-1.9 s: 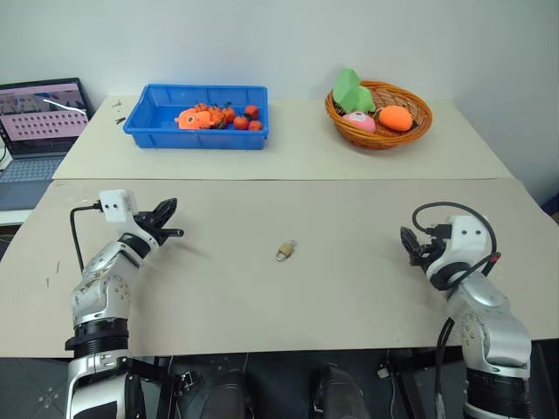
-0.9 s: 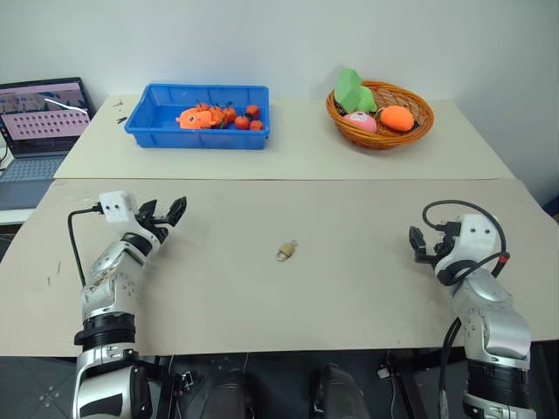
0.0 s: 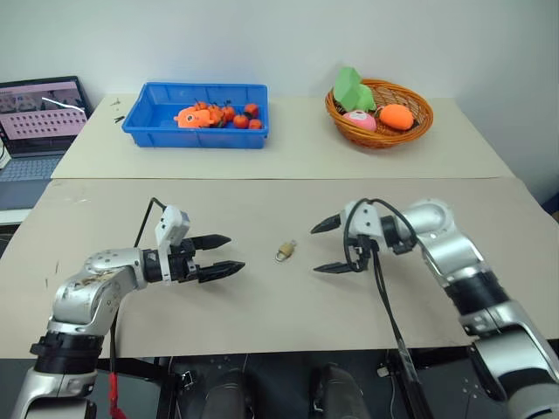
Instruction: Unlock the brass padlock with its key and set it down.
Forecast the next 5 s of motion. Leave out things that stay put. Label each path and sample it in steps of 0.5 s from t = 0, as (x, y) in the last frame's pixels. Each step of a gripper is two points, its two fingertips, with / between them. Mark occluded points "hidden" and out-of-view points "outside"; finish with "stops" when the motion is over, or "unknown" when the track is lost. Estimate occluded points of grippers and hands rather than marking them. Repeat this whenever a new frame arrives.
brass padlock: (285, 251) (282, 251) (279, 251) (277, 251) (275, 251) (273, 251) (268, 229) (231, 245) (215, 255) stops
small silver key: (293, 244) (290, 243) hidden hidden hidden hidden hidden hidden hidden hidden (229, 256)
left gripper: (231, 239)/(245, 264) (224, 259)/(238, 289) (221, 268)/(233, 298) (216, 270)/(229, 300) (212, 271)/(225, 303) (209, 271)/(223, 303) (220, 262)/(234, 293) (224, 248)/(240, 272) (204, 216)/(218, 248) (199, 204)/(215, 233) (194, 202)/(210, 229)
right gripper: (310, 232)/(313, 269) (283, 235)/(295, 270) (266, 248)/(280, 281) (266, 248)/(276, 273) (266, 247)/(271, 264) (266, 247)/(268, 259) (258, 225)/(261, 238) (221, 242)/(223, 256) (211, 250)/(213, 260) (214, 251)/(215, 262) (216, 236)/(211, 261)

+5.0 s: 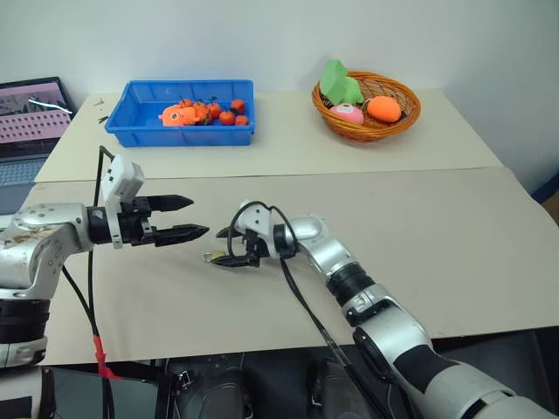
brass padlock: (215, 257) (215, 257) (222, 254) (224, 254) (224, 254) (236, 243) (243, 218) (244, 208) (244, 218) (246, 225) (246, 225)
small silver key: (229, 256) (230, 257) (236, 254) (238, 254) (238, 254) (250, 246) (259, 220) (261, 209) (261, 219) (262, 227) (262, 227)
left gripper: (194, 202)/(210, 229) (214, 234)/(223, 265) (223, 233)/(229, 264) (230, 245)/(232, 260) (231, 248)/(233, 259) (243, 239)/(245, 249) (252, 213)/(253, 226) (255, 202)/(255, 217) (255, 212)/(255, 227) (256, 219)/(256, 234) (257, 219)/(257, 234)
right gripper: (216, 236)/(211, 261) (298, 197)/(280, 216) (358, 183)/(333, 192) (379, 179)/(351, 186) (381, 180)/(352, 186) (349, 192)/(326, 210) (314, 189)/(304, 214) (280, 200)/(279, 225) (268, 214)/(270, 234) (267, 215)/(269, 234) (263, 216)/(266, 235)

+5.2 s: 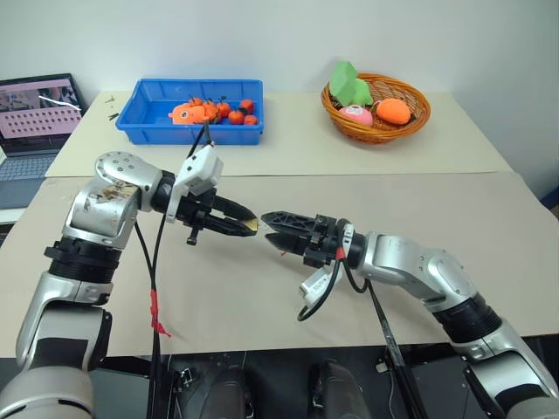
brass padlock: (246, 224) (242, 230) stops
small silver key: (262, 226) (258, 233) stops
left gripper: (257, 218)/(257, 233) (252, 224)/(252, 239) (252, 225)/(252, 240) (252, 225)/(252, 240) (251, 223)/(251, 238) stops
right gripper: (261, 216)/(265, 236) (259, 216)/(264, 235) (261, 230)/(263, 233) (260, 230)/(262, 233) (256, 228)/(259, 238) (255, 228)/(257, 237) (256, 230)/(256, 234) (253, 230)/(254, 233) (250, 231)/(250, 234) (251, 226)/(251, 232) (253, 206)/(255, 223)

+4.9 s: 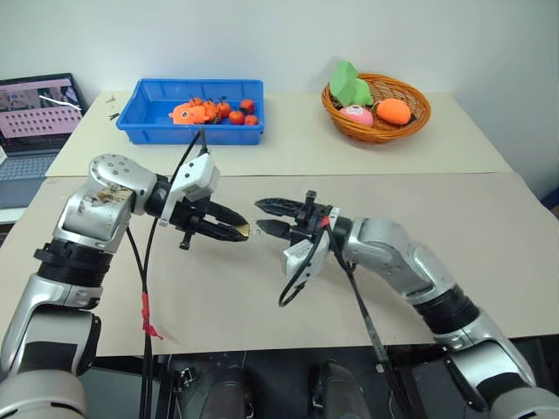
left gripper: (247, 223)/(248, 238) (248, 223)/(248, 238) (249, 223)/(249, 237) (249, 223)/(249, 237) (249, 223)/(249, 237) (249, 223)/(249, 237) (249, 223)/(249, 237) (249, 222)/(250, 237) (254, 212)/(251, 244) (246, 223)/(244, 242) (238, 237)/(237, 243)
right gripper: (254, 203)/(256, 223) (252, 216)/(254, 229) (253, 226)/(257, 238) (244, 225)/(248, 237) (242, 226)/(246, 237) (246, 224)/(250, 237) (242, 225)/(246, 236) (244, 224)/(247, 233) (244, 223)/(248, 232) (245, 221)/(249, 230) (247, 218)/(251, 228)

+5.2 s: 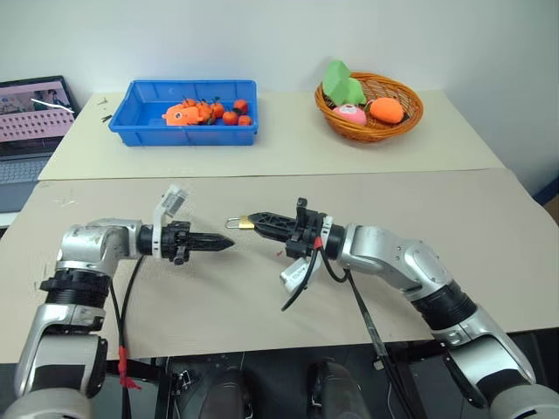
brass padlock: (242, 223) (243, 227) (245, 227) (245, 226) (242, 223) (242, 220) (245, 215) (251, 214) (259, 214) (266, 228) (272, 242)
left gripper: (234, 243)/(234, 244) (238, 209)/(236, 212) (239, 209)/(238, 211) (238, 213)/(237, 215) (239, 215)/(238, 218) (239, 216)/(238, 218) (239, 216)/(238, 218) (240, 215)/(238, 217) (240, 215)/(238, 216) (241, 223)/(240, 224) (240, 233)/(240, 235)
right gripper: (248, 217)/(252, 227) (250, 221)/(253, 231) (251, 220)/(254, 230) (251, 220)/(254, 229) (248, 217)/(252, 227) (248, 212)/(251, 222) (251, 207)/(254, 217) (257, 206)/(260, 216) (264, 205)/(267, 216) (271, 220)/(274, 230) (277, 235)/(280, 244)

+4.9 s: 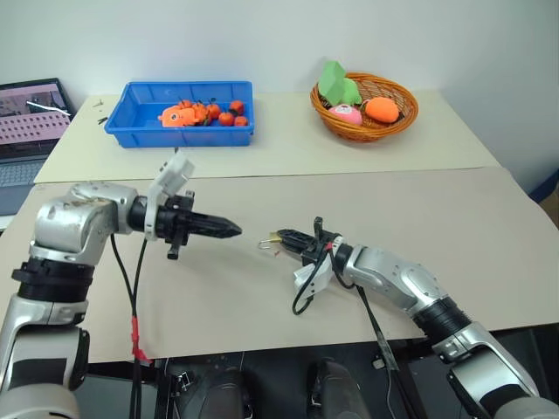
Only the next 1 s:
brass padlock: (272, 239) (273, 253) (280, 261)
left gripper: (242, 230)/(241, 232) (234, 242)/(234, 244) (234, 242)/(234, 244)
right gripper: (277, 232)/(279, 241) (278, 245)/(280, 255) (287, 244)/(291, 264)

